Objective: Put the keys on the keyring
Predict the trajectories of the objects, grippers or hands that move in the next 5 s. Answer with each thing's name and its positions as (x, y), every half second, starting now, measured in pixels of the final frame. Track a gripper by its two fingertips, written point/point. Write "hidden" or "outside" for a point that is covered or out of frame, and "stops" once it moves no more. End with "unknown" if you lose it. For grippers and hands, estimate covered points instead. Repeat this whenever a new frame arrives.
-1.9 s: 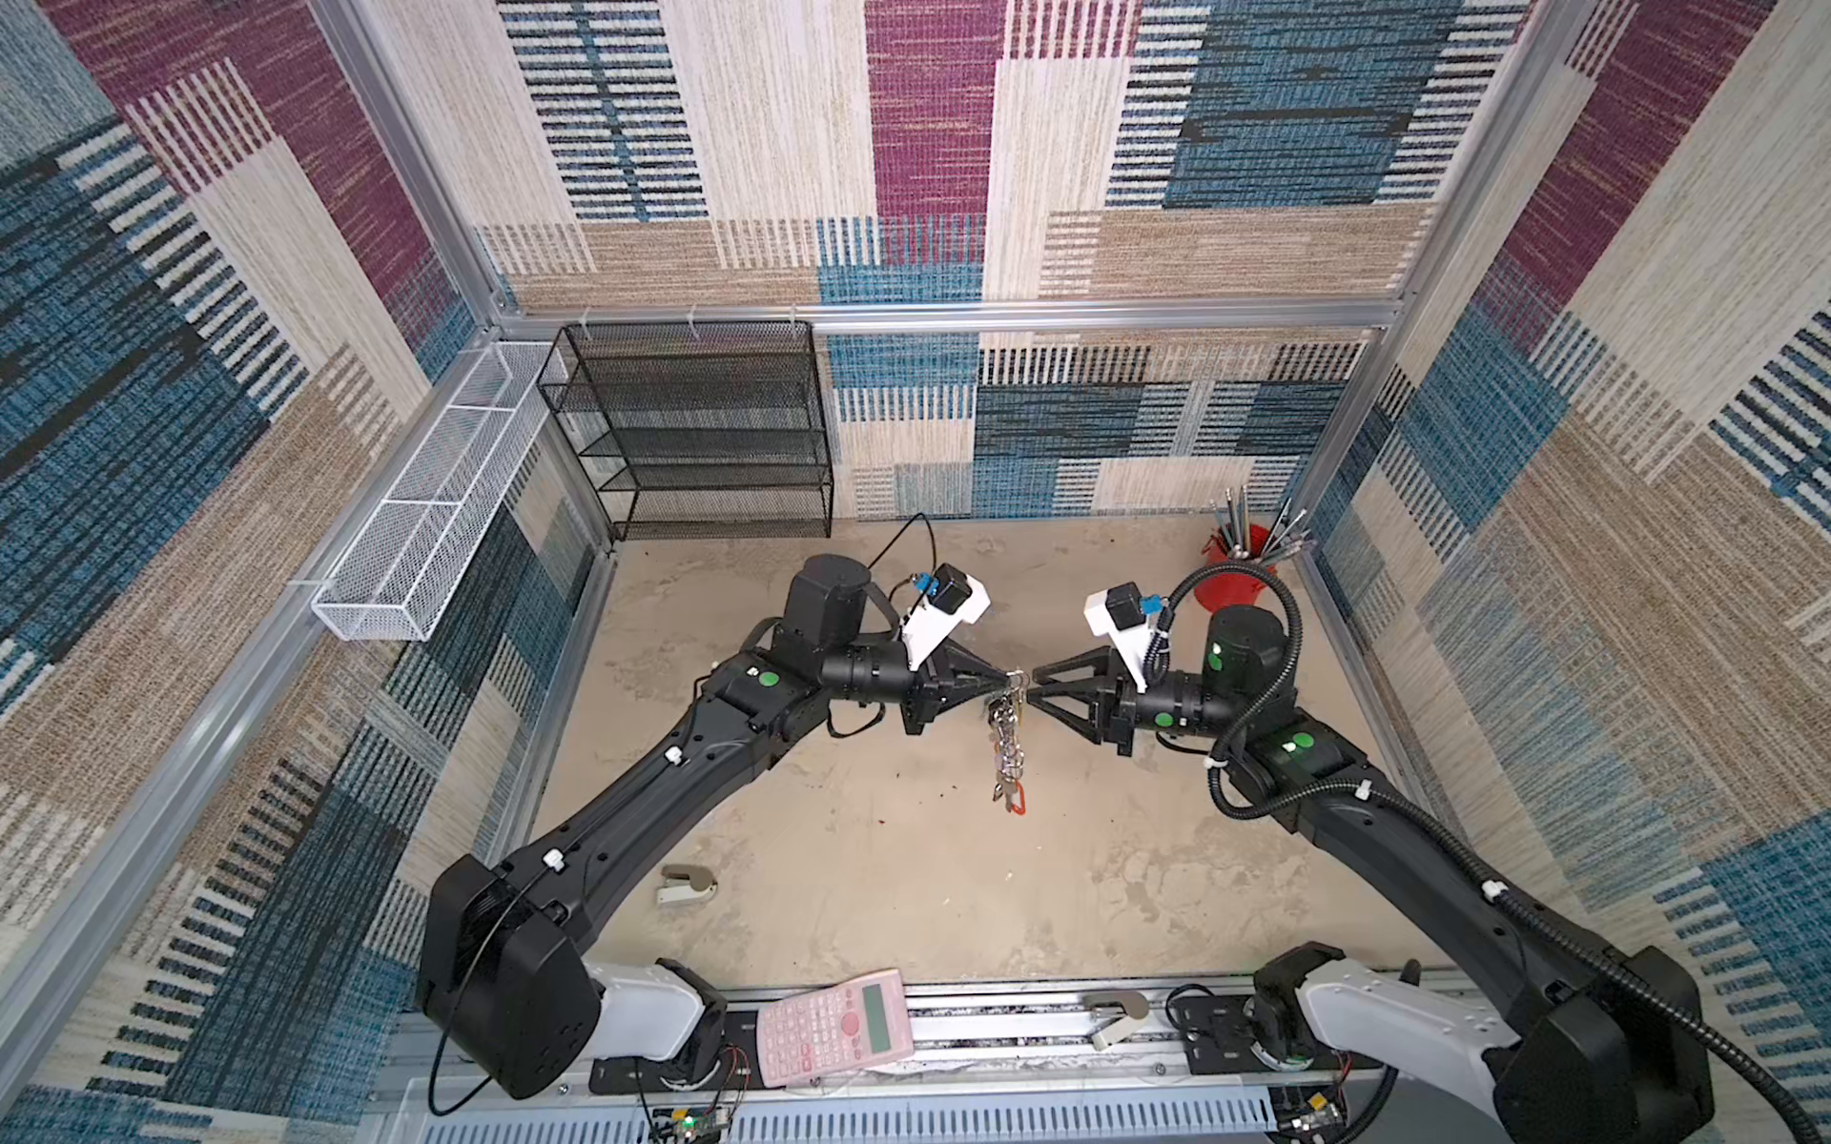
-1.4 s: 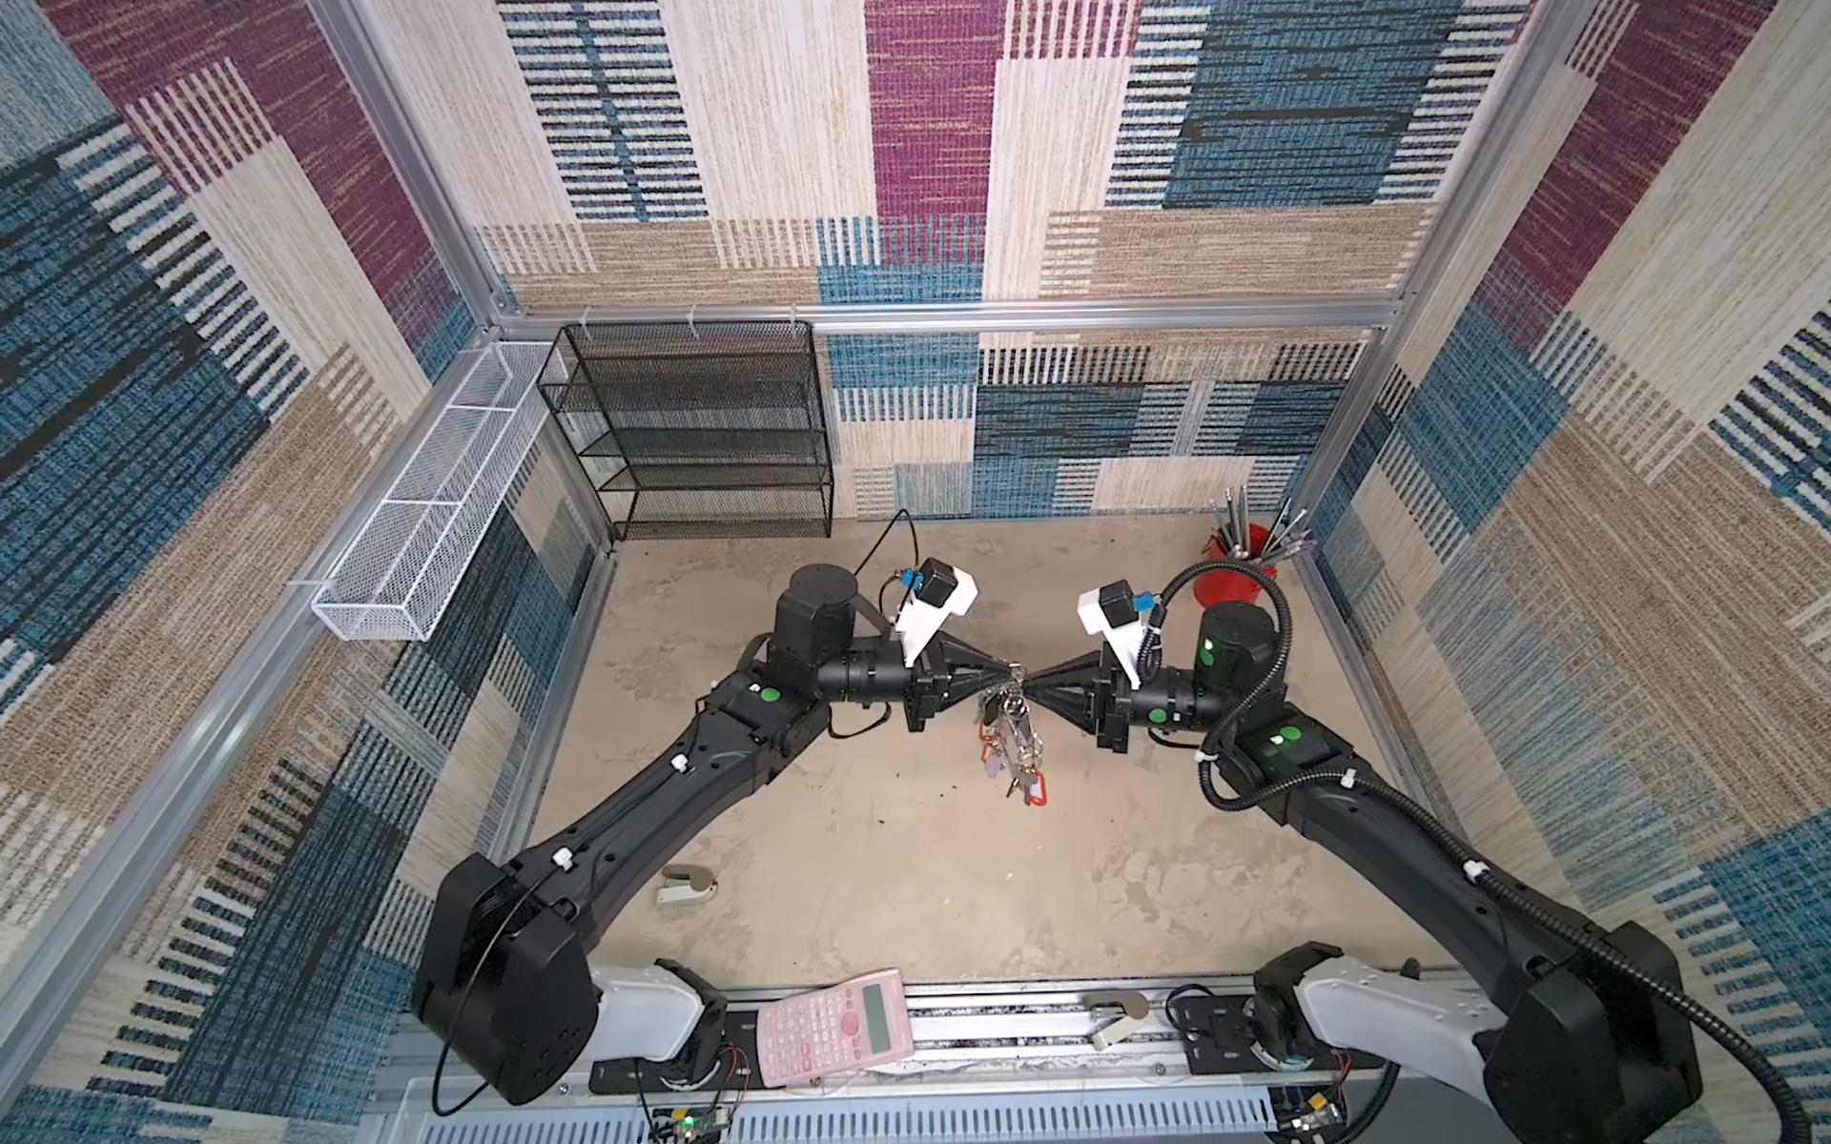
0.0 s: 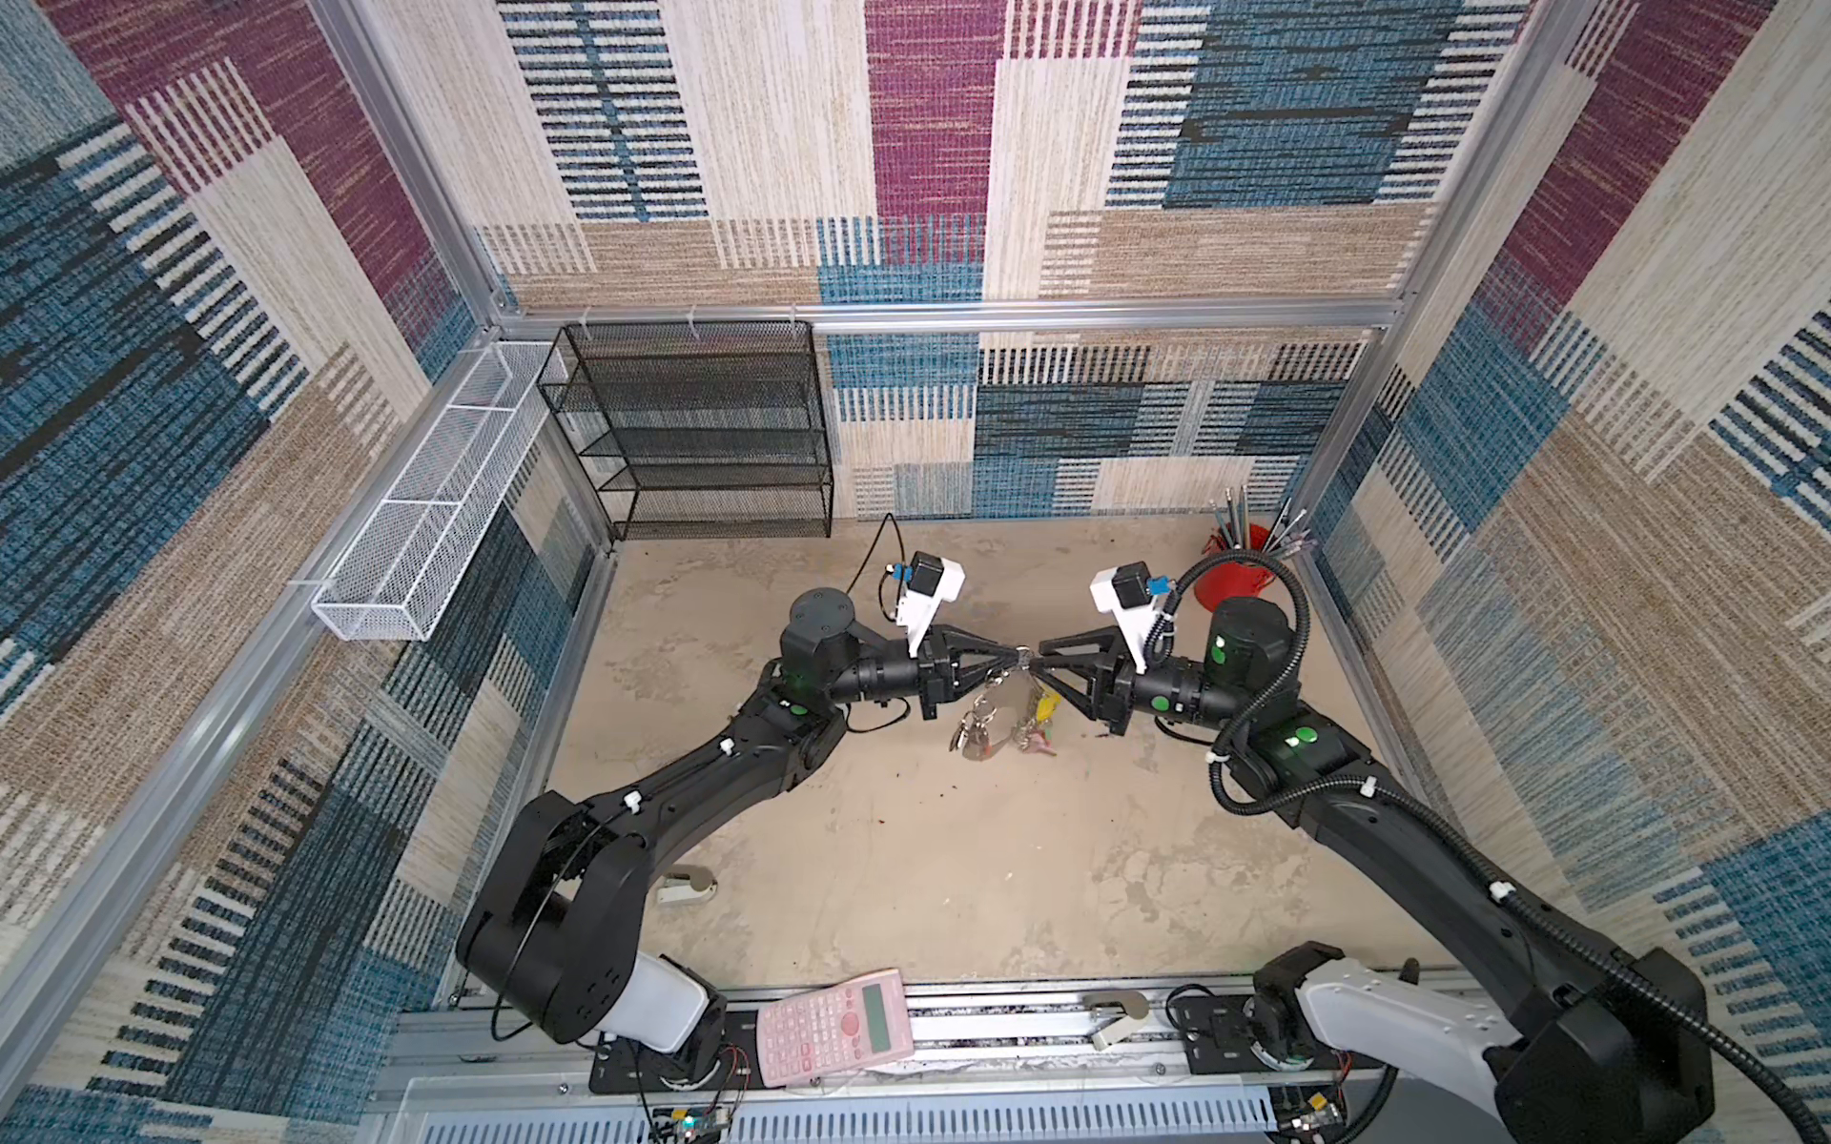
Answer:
large metal keyring with tagged keys: (1001, 709) (1021, 712) (1031, 712) (1012, 719) (1000, 732) (992, 740) (989, 745) (995, 745) (1001, 738) (1006, 728) (1013, 728)
left gripper: (1019, 652)/(1019, 658) (1021, 649)/(1021, 655) (1021, 649)/(1021, 655) (998, 640)/(1003, 662) (984, 654)/(992, 682) (994, 674)/(998, 690) (1004, 686)/(1004, 692) (1005, 686)/(1005, 692) (1009, 682)/(1009, 688) (1014, 670)/(1014, 676) (1017, 664)/(1017, 669)
right gripper: (1039, 643)/(1030, 666) (1039, 639)/(1032, 658) (1029, 648)/(1028, 658) (1018, 652)/(1018, 660) (1009, 668)/(1009, 677) (1007, 679)/(1007, 686) (1007, 684)/(1007, 689) (1021, 672)/(1017, 686) stops

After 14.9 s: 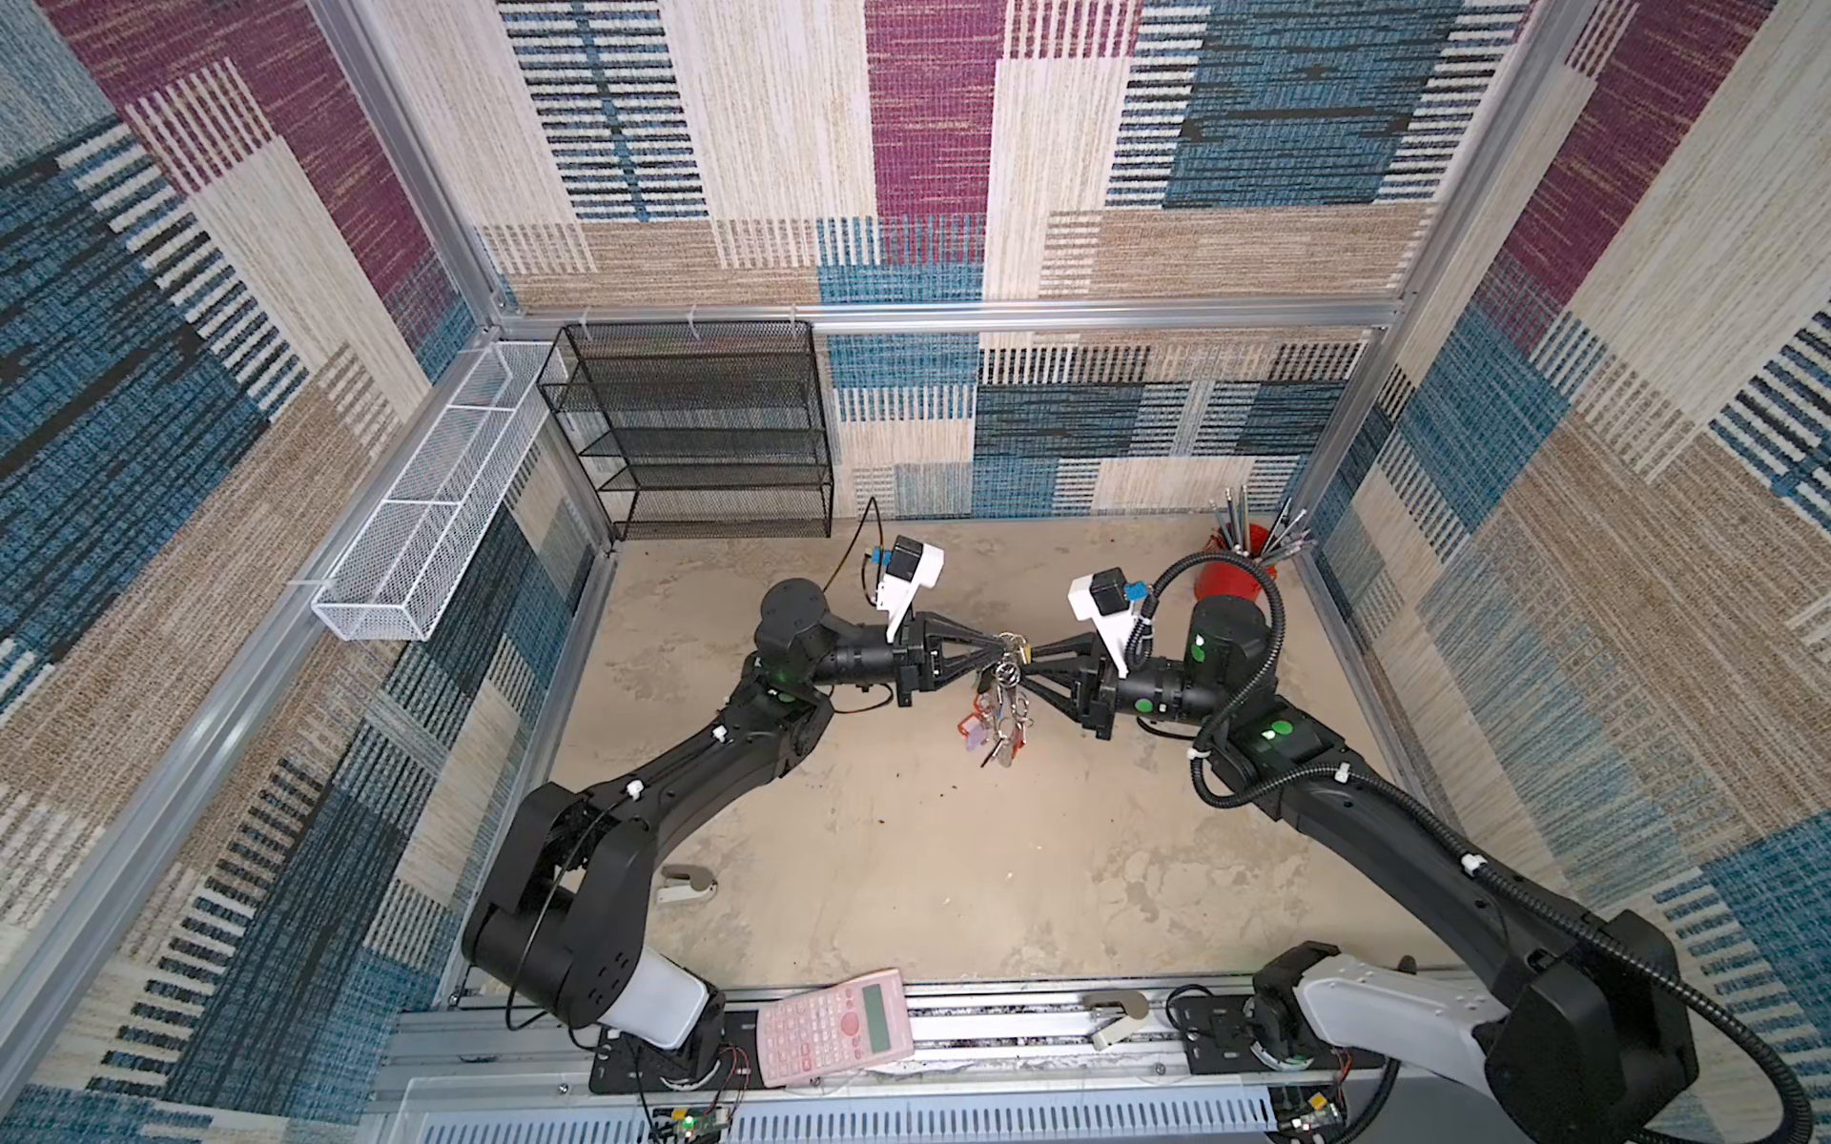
large metal keyring with tagged keys: (998, 698) (1005, 696) (1012, 694) (1019, 692) (1014, 690) (1017, 663) (1023, 618) (995, 674) (981, 702) stops
left gripper: (1007, 643)/(1007, 649) (1006, 643)/(1006, 649) (1005, 643)/(1005, 649) (1004, 643)/(1004, 649) (1004, 637)/(1004, 643) (1004, 616)/(1004, 623) (1004, 584)/(1004, 592) (970, 638)/(967, 649) (892, 637)/(893, 674) (815, 663)/(768, 696) (762, 706)/(672, 723)
right gripper: (1027, 652)/(1019, 678) (1037, 645)/(1031, 665) (1048, 639)/(1043, 653) (1059, 632)/(1056, 641) (1071, 620)/(1094, 669) (1072, 624)/(1106, 689) (1066, 640)/(1100, 704) (1063, 651)/(1097, 711) (1094, 623)/(1115, 686) (1159, 627)/(1155, 689) (1210, 658)/(1190, 717)

